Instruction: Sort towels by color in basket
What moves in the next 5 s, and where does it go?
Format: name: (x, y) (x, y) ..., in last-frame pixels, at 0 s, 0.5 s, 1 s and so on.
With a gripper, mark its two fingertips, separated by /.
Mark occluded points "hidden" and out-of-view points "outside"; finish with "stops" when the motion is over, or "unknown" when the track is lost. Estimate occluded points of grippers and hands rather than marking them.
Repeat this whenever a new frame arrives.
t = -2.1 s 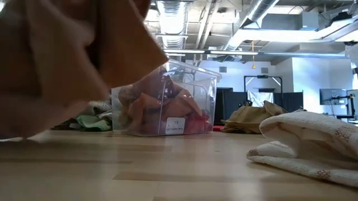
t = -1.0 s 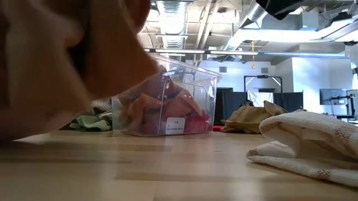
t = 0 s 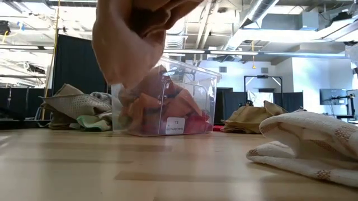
rust-brown towel: (137, 25) (152, 12) (175, 13) (174, 37) (170, 63) (168, 76) (166, 79) (164, 82) stops
white checked towel: (319, 148) (319, 148) (319, 148) (319, 148) (319, 148) (319, 148) (319, 148) (319, 148) (319, 148) (312, 143) (295, 126)
robot's left gripper: outside outside outside (171, 11)/(171, 11) (171, 38)/(170, 38) (169, 72)/(168, 71) (163, 89)/(163, 89) (164, 61)/(161, 56) (157, 17)/(151, 5) (151, 7)/outside outside
robot's right gripper: outside outside outside outside outside outside outside outside outside outside (327, 87)/(321, 89)

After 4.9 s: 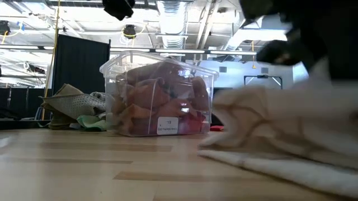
white checked towel: (299, 134) (277, 95) (284, 25) (263, 25) (230, 113) (224, 134) (224, 135) (224, 136) (224, 138) (218, 112) (252, 22)
robot's left gripper: (132, 1)/outside outside outside outside outside outside outside outside outside outside outside
robot's right gripper: (349, 109)/(341, 110) (292, 26)/(288, 28) outside outside outside outside/(234, 5) (248, 48)/(222, 74) (242, 111)/(222, 118) (232, 167)/(221, 161) (227, 74)/(223, 76) outside

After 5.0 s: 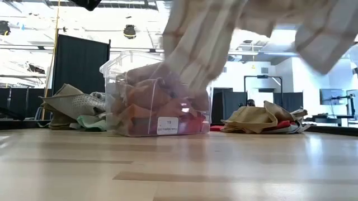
white checked towel: (252, 22) (274, 16) hidden (351, 49) (350, 32) (349, 40) (354, 38) (355, 39) (354, 44) (354, 49) (355, 51)
robot's left gripper: outside (81, 6)/outside (81, 6)/outside outside outside stops

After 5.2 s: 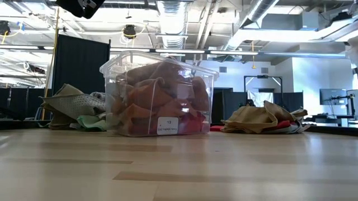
clear plastic bin: (355, 64) (355, 64) (355, 64) (354, 69) (354, 75) stops
robot's left gripper: outside outside outside outside outside (77, 3)/outside (76, 20)/(46, 5) (73, 36)/(45, 26) (68, 56)/(41, 51) (79, 49)/(63, 45) (86, 48)/(80, 46)

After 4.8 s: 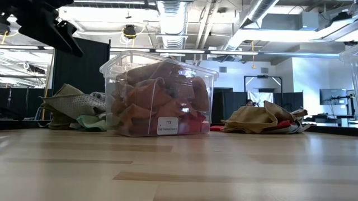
gray waffle-weave towel: (87, 105) (87, 105) (87, 105) (87, 105) (87, 105) (87, 106) (89, 101) (100, 85) (112, 57) (123, 41) (134, 36)
robot's left gripper: (84, 45)/(75, 42) (88, 56)/(85, 54) (99, 69)/(100, 70) (101, 81)/(102, 83) (101, 86)/(104, 89) (101, 93)/(101, 93) (107, 83)/(107, 83) (113, 50)/(113, 50) (123, 11)/(123, 11) outside outside
robot's right gripper: outside outside outside outside outside outside outside outside outside/(224, 1) outside outside/(214, 1)

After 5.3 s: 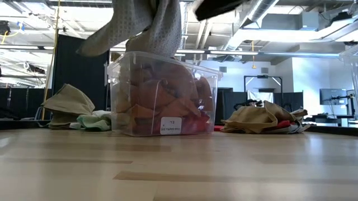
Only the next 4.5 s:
gray waffle-weave towel: (141, 32) (129, 32) (120, 32) (131, 25) (195, 16) (273, 16) (306, 27) (338, 38) hidden hidden
robot's right gripper: (196, 16)/(198, 20) (157, 18)/(163, 23) (135, 14)/(141, 19) outside outside outside outside outside outside outside

